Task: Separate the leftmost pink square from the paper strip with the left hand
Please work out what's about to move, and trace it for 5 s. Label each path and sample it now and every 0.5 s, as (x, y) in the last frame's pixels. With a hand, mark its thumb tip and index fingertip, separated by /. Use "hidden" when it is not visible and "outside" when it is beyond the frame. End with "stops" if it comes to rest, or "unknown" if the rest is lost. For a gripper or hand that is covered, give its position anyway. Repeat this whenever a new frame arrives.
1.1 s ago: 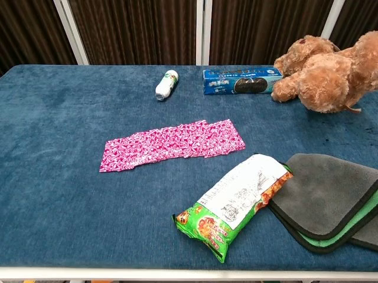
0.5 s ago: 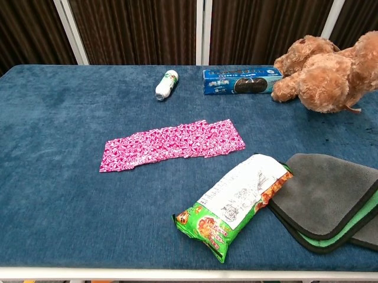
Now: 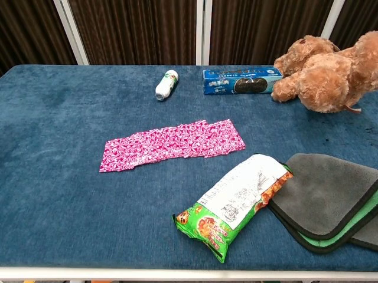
pink patterned card: (116, 155) (116, 155) (116, 155) (116, 155) (116, 155) (97, 146) (81, 136) (76, 132) stops
pink patterned card: (119, 154) (119, 154) (119, 154) (119, 154) (119, 154) (119, 154) (119, 154) (119, 154) (119, 154) (117, 155) (103, 160)
left robot hand: outside (13, 110)/(40, 88) (68, 161)/(98, 147) (86, 165)/(116, 147) (89, 171)/(119, 153) (70, 162)/(101, 144) (54, 146)/(82, 128) (63, 150)/(92, 131) (83, 164)/(113, 145) (88, 171)/(117, 152) (71, 177)/(102, 157)

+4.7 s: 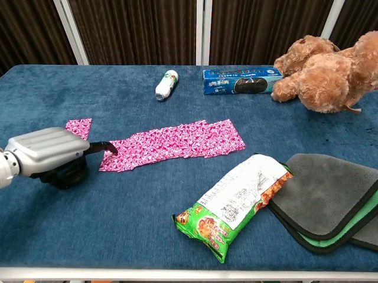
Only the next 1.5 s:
pink patterned card: (116, 156) (95, 163) (86, 166) (86, 166)
left robot hand: (87, 173)/(116, 154) (60, 179)/(93, 159) (45, 170)/(79, 151) (20, 129)/(47, 97)

